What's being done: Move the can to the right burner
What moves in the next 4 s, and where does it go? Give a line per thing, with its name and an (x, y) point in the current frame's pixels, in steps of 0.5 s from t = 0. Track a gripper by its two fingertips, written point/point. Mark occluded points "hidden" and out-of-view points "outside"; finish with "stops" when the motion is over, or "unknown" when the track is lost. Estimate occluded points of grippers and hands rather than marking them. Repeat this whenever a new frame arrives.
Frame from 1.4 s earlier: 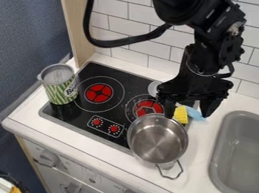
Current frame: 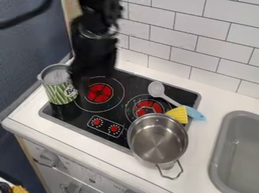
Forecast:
green bean can: (59, 84) (59, 84) (59, 84) (67, 85) (75, 87) (83, 88) (101, 93) (124, 99) (133, 103)
steel pot: (157, 141) (157, 141) (157, 141) (157, 141) (157, 141) (157, 141) (157, 141) (159, 142) (162, 146)
black robot gripper: (84, 96)/(106, 80) (51, 86)/(71, 70) (19, 76)/(35, 60) (33, 83)/(48, 67) (47, 89)/(62, 73) (61, 96)/(75, 80) (80, 101)/(94, 84) (104, 106)/(118, 89) (112, 109)/(127, 92)

